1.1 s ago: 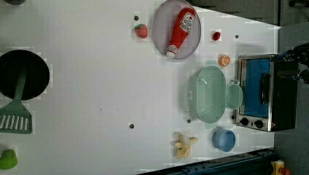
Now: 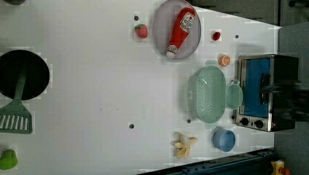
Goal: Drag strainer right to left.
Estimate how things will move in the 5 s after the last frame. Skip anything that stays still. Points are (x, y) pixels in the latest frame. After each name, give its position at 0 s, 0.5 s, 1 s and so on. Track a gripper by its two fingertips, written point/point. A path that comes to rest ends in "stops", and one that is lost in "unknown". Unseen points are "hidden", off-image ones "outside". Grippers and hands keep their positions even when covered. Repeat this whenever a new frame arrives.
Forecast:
green oval strainer: (208, 95) (208, 95) (208, 95) (208, 95) (199, 94) (187, 95) (176, 96) (167, 94) (156, 91) (137, 89) (122, 94)
black robot gripper: (261, 89)/(271, 112) (229, 87)/(236, 108) (205, 85)/(208, 104) (197, 86)/(198, 105) (188, 86)/(189, 106) (176, 87)/(177, 108) (163, 87)/(163, 109) (152, 85)/(154, 107) (140, 81)/(142, 104) (118, 78)/(121, 103) (100, 87)/(104, 112)

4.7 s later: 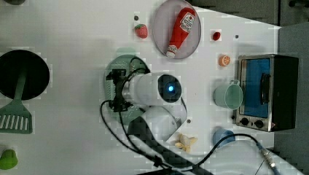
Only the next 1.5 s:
green oval strainer: (128, 89) (117, 98) stops
black robot gripper: (107, 78)/(111, 103) (95, 93)/(99, 118) (129, 90)/(140, 115) (260, 53)/(266, 84)

